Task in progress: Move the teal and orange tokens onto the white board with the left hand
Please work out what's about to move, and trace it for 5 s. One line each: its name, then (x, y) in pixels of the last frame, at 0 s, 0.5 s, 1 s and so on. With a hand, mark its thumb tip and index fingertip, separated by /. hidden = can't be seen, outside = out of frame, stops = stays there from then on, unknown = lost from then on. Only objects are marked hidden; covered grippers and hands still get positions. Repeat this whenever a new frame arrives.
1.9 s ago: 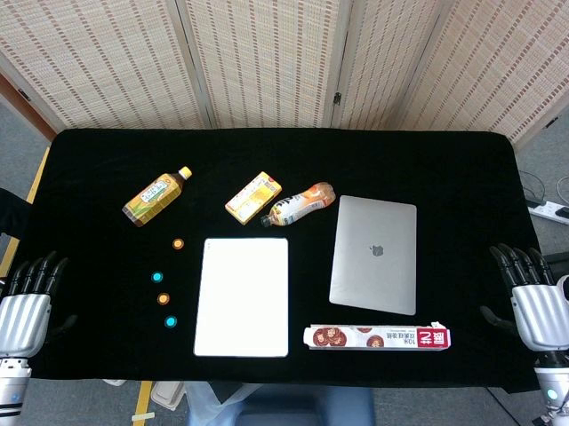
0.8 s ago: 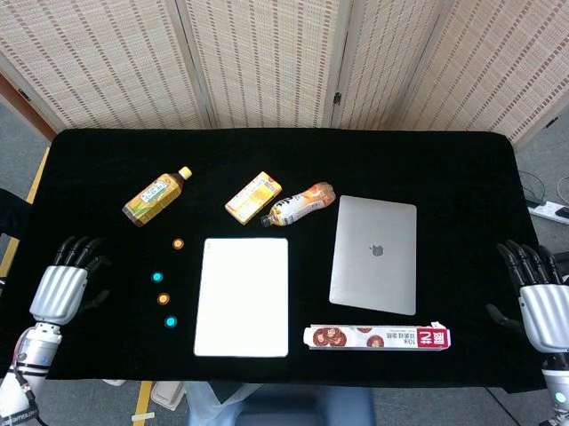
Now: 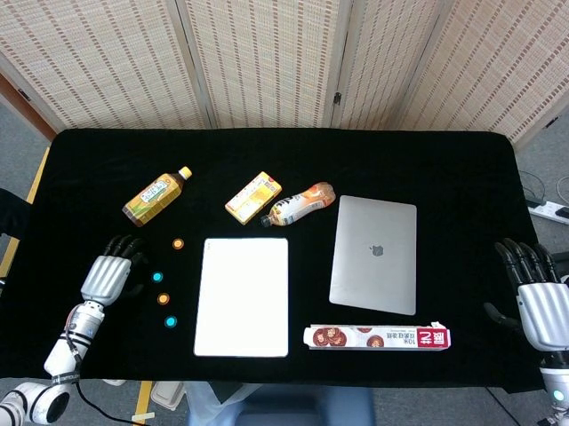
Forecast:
teal round token: (157, 277) (157, 277) (157, 277) (157, 277) (159, 274) (190, 274) (217, 275) stops
left robot hand: (142, 286)/(147, 262) (157, 284)/(163, 266) (158, 284)/(161, 270) (158, 283)/(160, 270) (159, 281)/(162, 268) (190, 281)/(194, 268) (214, 282)/(222, 268) (206, 286)/(215, 267) (180, 303)/(187, 289) (173, 327)/(182, 312) (169, 329)/(176, 315)
right robot hand: (485, 304)/(496, 243) (489, 307)/(501, 246) (491, 308)/(503, 248) (493, 308)/(507, 248) (493, 308)/(507, 248) (496, 309)/(510, 249) (497, 310)/(513, 250) (494, 310)/(509, 250) (489, 310)/(502, 251) (487, 313)/(500, 253) (486, 314)/(499, 254)

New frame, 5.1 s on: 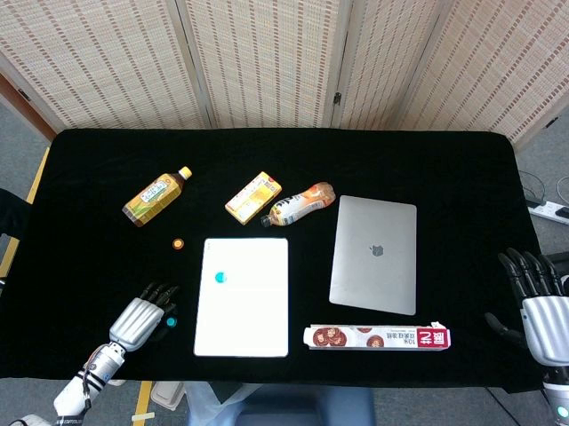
teal round token: (171, 321) (171, 321) (176, 310) (202, 293) (232, 282) (244, 280) stops
left robot hand: (169, 328)/(175, 314) (169, 328)/(174, 315) (174, 315)/(180, 304) (198, 298)/(207, 286) (228, 287)/(237, 275) (240, 285)/(248, 273) (239, 280)/(251, 259) (204, 255)/(214, 233) (180, 251)/(185, 237) stops
right robot hand: (486, 314)/(499, 254) (487, 315)/(501, 255) (488, 314)/(502, 254) (491, 314)/(505, 253) (492, 313)/(507, 253) stops

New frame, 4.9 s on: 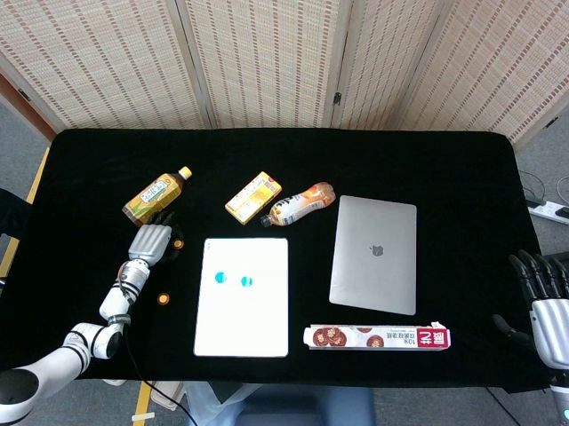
orange round token: (178, 243) (178, 243) (179, 245) (196, 274) (211, 294) (217, 302) stops
left robot hand: (178, 251)/(181, 238) (177, 250)/(181, 237) (178, 251)/(183, 239) (194, 281)/(201, 268) (208, 301)/(217, 288) (213, 309)/(223, 297) (206, 309)/(226, 281) (176, 304)/(185, 288) (165, 306)/(172, 290) (162, 305)/(167, 292) (162, 304)/(166, 291)

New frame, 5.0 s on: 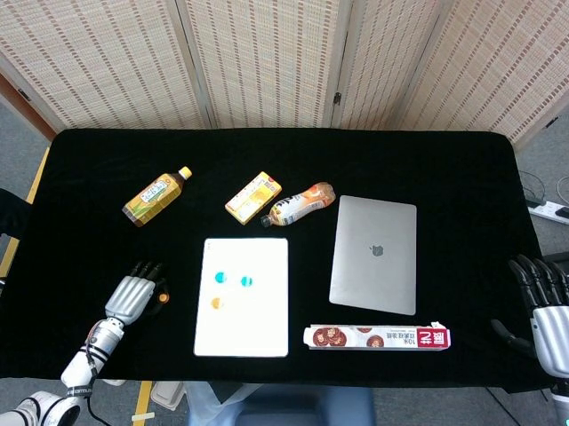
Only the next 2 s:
orange round token: (164, 297) (179, 295) (220, 300) (241, 304) (245, 306)
left robot hand: (162, 304)/(166, 291) (176, 301)/(182, 288) (216, 306)/(226, 294) (236, 310)/(247, 298) (241, 312)/(251, 301)

